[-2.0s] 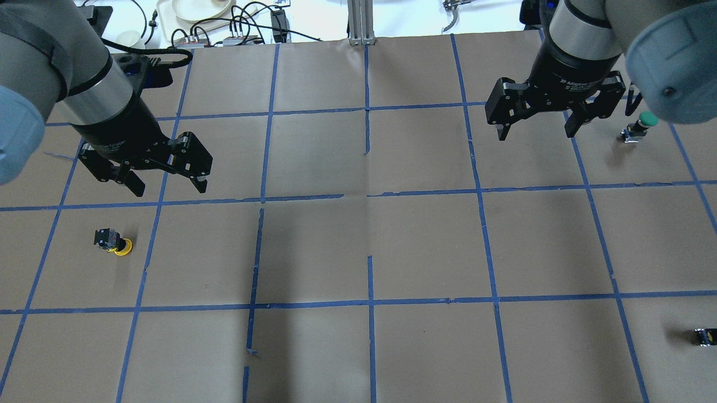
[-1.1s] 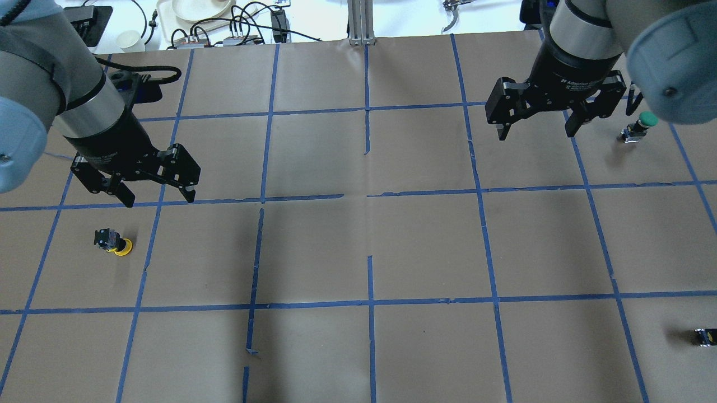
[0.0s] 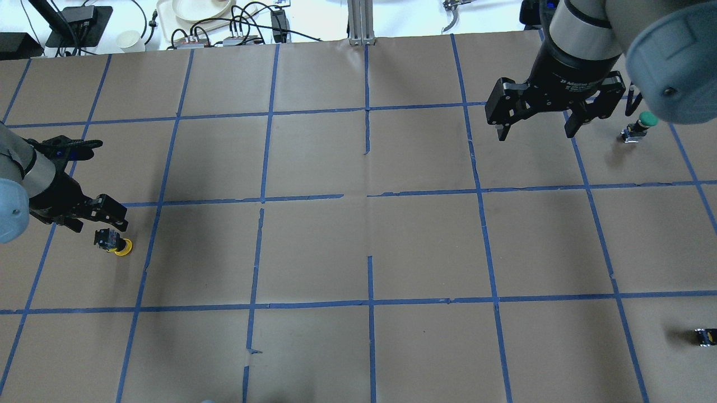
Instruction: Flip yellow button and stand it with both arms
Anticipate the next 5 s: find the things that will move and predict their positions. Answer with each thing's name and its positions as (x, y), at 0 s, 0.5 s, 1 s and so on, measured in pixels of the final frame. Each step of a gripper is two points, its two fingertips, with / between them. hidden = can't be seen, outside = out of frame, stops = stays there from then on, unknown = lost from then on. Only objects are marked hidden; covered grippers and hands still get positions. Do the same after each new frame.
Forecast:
yellow push button: (113, 242) (113, 242) (113, 242) (113, 242) (114, 240) (129, 229) (172, 198) (233, 158) (294, 127) (355, 96) (375, 100)
robot's left gripper: (81, 228)/(123, 227) (72, 238)/(112, 238) (78, 242)/(113, 241) (87, 246)/(116, 245) (97, 247)/(113, 247) (107, 232)/(121, 232) (161, 205)/(174, 200) (221, 165)/(229, 151) (275, 127)/(277, 107) (356, 106)/(352, 82) (375, 113)/(369, 90)
robot's right gripper: (503, 135)/(566, 133) (504, 136)/(566, 134) (504, 138)/(567, 135) (506, 138)/(568, 135) (505, 138)/(568, 135) (505, 138)/(567, 135) (505, 137)/(568, 134) (498, 126)/(559, 127) (499, 123)/(552, 145) (467, 93)/(501, 141) (442, 68)/(466, 128)

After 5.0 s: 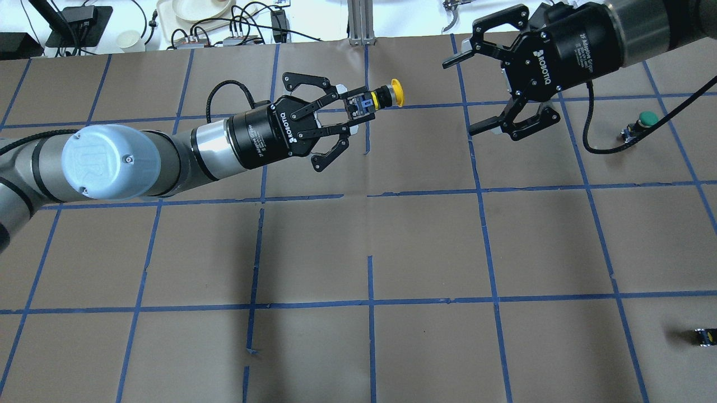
yellow push button: (375, 100) (393, 96) (397, 94) (396, 90) (397, 87) (400, 85) (412, 78) (483, 104) (549, 153) (594, 180) (632, 203)
robot's left gripper: (375, 113)/(369, 90) (394, 110)/(386, 87) (397, 108)/(389, 85) (396, 104)/(388, 81) (395, 103)/(387, 79) (394, 106)/(381, 68) (390, 117)/(373, 57) (317, 153)/(325, 94) (192, 178)/(236, 149) (122, 173)/(178, 166) (136, 176)/(193, 174)
robot's right gripper: (442, 68)/(466, 128) (408, 62)/(433, 118) (391, 66)/(415, 119) (392, 71)/(411, 114) (393, 76)/(404, 103) (391, 72)/(400, 95) (407, 65)/(415, 87) (475, 86)/(484, 104) (550, 150)/(567, 161) (600, 179)/(620, 184) (622, 190)/(641, 193)

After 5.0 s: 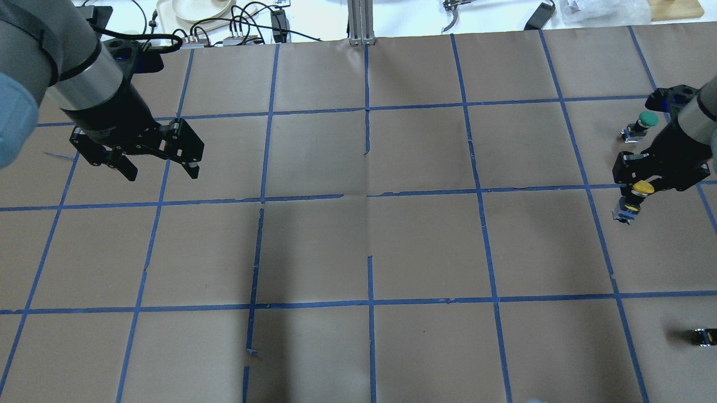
yellow push button: (632, 203) (669, 216) (685, 217) (677, 218) (669, 218) (662, 216) stops
robot's left gripper: (136, 176)/(193, 174) (156, 182)/(212, 182) (156, 181)/(212, 181) (157, 181)/(213, 181) (157, 181)/(213, 181) (158, 181)/(214, 181) (159, 180)/(214, 180) (157, 180)/(213, 180) (156, 180)/(212, 180) (157, 178)/(213, 179) (163, 176)/(219, 176)
robot's right gripper: (622, 190)/(641, 193) (662, 205)/(679, 204) (679, 206)/(695, 202) (672, 210)/(687, 206) (666, 207)/(682, 203) (660, 206)/(697, 196) (678, 180)/outside (689, 136)/outside (618, 100)/(675, 86) (496, 108)/(558, 101) (467, 118)/(527, 112)

